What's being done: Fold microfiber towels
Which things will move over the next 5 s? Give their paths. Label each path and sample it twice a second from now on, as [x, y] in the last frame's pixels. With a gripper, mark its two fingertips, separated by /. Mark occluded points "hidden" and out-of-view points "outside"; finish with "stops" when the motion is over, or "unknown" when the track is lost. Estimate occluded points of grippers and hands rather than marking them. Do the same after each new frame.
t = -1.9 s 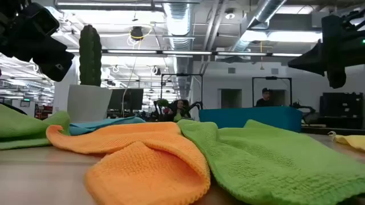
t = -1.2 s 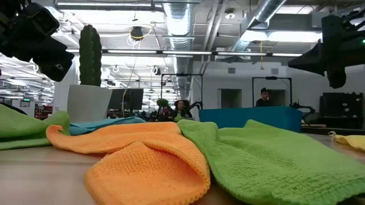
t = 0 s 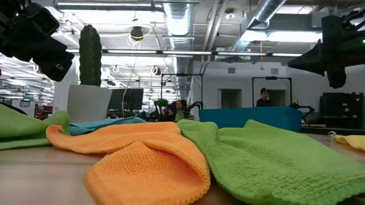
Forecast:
robot's left gripper: [71, 57]/[65, 51] [71, 57]/[65, 51] [71, 57]/[65, 51] [72, 57]/[65, 51] [71, 57]/[65, 51] [88, 49]/[84, 45] [94, 40]/[93, 35] [95, 40]/[95, 34] [92, 14]/outside [99, 4]/outside [126, 8]/outside
robot's right gripper: [289, 64]/[289, 65] [289, 64]/[289, 65] [289, 64]/[289, 65] [289, 64]/[289, 65] [289, 64]/[289, 65] [288, 61]/[289, 62] [288, 57]/[288, 59] [287, 57]/[288, 58] [287, 53]/[288, 54] [284, 29]/[285, 32] [251, 38]/[255, 43]

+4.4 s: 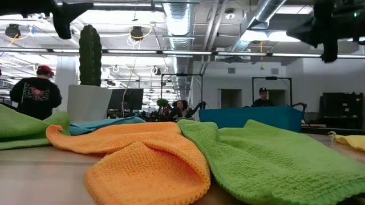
orange microfiber towel: [143, 156] [143, 156] [143, 156] [143, 156] [143, 156] [143, 156] [143, 156] [143, 154] [143, 148] [144, 142] [146, 138]
robot's left gripper: [95, 4]/outside [121, 8]/outside [130, 38]/[133, 31] [121, 58]/[124, 52] [120, 59]/[124, 53] [120, 59]/[124, 53] [120, 58]/[124, 53] [120, 58]/[124, 53] [119, 59]/[124, 53] [119, 60]/[123, 54] [122, 91]/[125, 87]
robot's right gripper: [286, 32]/[287, 34] [259, 36]/[263, 40] [207, 44]/[214, 48] [162, 93]/[171, 94] [153, 121]/[164, 120] [153, 127]/[165, 126] [155, 130]/[165, 130] [160, 128]/[162, 128] [156, 115]/[156, 115] [175, 60]/[176, 60] [186, 45]/[187, 45]

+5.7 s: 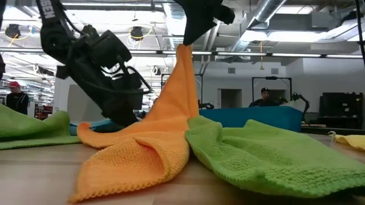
orange microfiber towel: [149, 138] [146, 137] [148, 115] [160, 73] [126, 84] [115, 90] [118, 94] [119, 95] [119, 95] [123, 92] [148, 83]
green microfiber towel: [269, 157] [269, 158] [264, 151] [266, 161] stops
robot's left gripper: [141, 134]/[143, 136] [146, 142]/[147, 142] [140, 100]/[140, 100] [121, 31]/[121, 31] outside [130, 21]/[130, 21] [129, 21]/[129, 21] [129, 21]/[129, 21] [129, 21]/[129, 21] [129, 21]/[129, 21] [136, 2]/[136, 2]
robot's right gripper: [186, 45]/[187, 45] [187, 44]/[188, 45] [203, 20]/[203, 20] [220, 7]/[221, 7] [224, 1]/[224, 1] [194, 49]/[196, 51] [172, 77]/[178, 81] [159, 110]/[167, 111] [155, 121]/[161, 121] [167, 88]/[168, 88] [202, 31]/[202, 31]

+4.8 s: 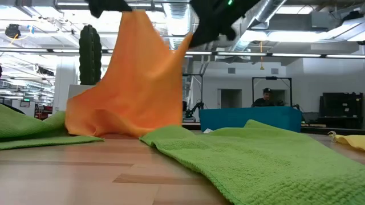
orange microfiber towel: [135, 87] [169, 77] [168, 73] [167, 72] [165, 74] [169, 63] [160, 68] [165, 86] [175, 107] [175, 113] [169, 130]
robot's left gripper: [132, 11]/[132, 11] [139, 16]/[139, 16] [135, 10]/[135, 10] [121, 18]/[121, 18] [88, 26]/[88, 26] outside outside [91, 60]/[91, 60] [104, 92]/[104, 92] [106, 95]/[106, 95] [109, 92]/[108, 94]
robot's right gripper: [190, 46]/[190, 46] [210, 26]/[210, 26] [214, 24]/[214, 24] [230, 28]/[230, 28] [266, 35]/[266, 36] outside outside [247, 60]/[247, 60] [238, 79]/[238, 79] [235, 81]/[235, 81] [233, 82]/[236, 83]

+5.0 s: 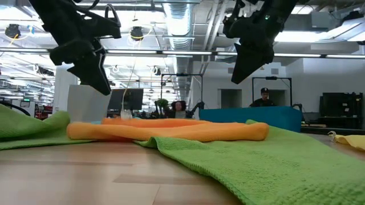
orange microfiber towel: [169, 130] [169, 130] [169, 130] [169, 131] [168, 131] [168, 130] [170, 126] [171, 125] [173, 127] [175, 125] [180, 93]
green microfiber towel: [266, 163] [266, 163] [266, 163] [266, 163] [267, 163] [268, 161] [255, 154] [246, 148] [258, 157] [261, 159] [261, 159]
green microfiber towel: [32, 130] [32, 130] [32, 130] [32, 130] [31, 129] [32, 130] [34, 129] [35, 128] [35, 128] [38, 126] [51, 116]
robot's left gripper: [109, 92]/[108, 94] [98, 89]/[89, 88] [95, 129]/[82, 138] [93, 134]/[81, 144] [93, 112]/[77, 119] [93, 134]/[79, 144] [89, 136]/[88, 136] [89, 130]/[89, 130] [89, 129]/[89, 130] [94, 128]/[94, 128] [108, 67]/[108, 67]
robot's right gripper: [233, 82]/[236, 83] [230, 75]/[230, 79] [241, 88]/[238, 92] [245, 138]/[238, 133] [241, 145]/[238, 141] [241, 146]/[238, 142] [239, 123]/[238, 122] [239, 117]/[238, 117] [243, 123]/[240, 121] [247, 126]/[247, 126] [237, 57]/[237, 57]

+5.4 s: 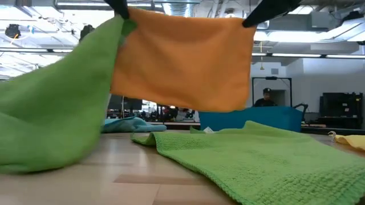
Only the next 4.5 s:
orange microfiber towel: [184, 61] [181, 81] [178, 95] [174, 109] [174, 113] [177, 117] [175, 123] [172, 125] [173, 126] [175, 127]
green microfiber towel: [63, 107] [68, 113] [73, 125] [67, 132] [68, 132] [71, 131] [71, 132] [70, 132] [69, 133] [68, 134]
robot's left gripper: [126, 18]/[126, 18] [119, 49]/[119, 49] [109, 72]/[109, 72] [72, 106]/[71, 106] [99, 97]/[98, 97] [108, 106]/[107, 107] [113, 112]/[113, 112] [119, 105]/[113, 111] [109, 88]/[103, 98] [81, 112]/[74, 119]
robot's right gripper: [244, 26]/[244, 26] [235, 51]/[236, 51] [236, 63]/[236, 63] [248, 104]/[248, 103] [240, 88]/[240, 88] [231, 105]/[231, 104] [232, 122]/[233, 120] [231, 122]/[232, 118] [214, 95]/[216, 93] [214, 132]/[214, 128]

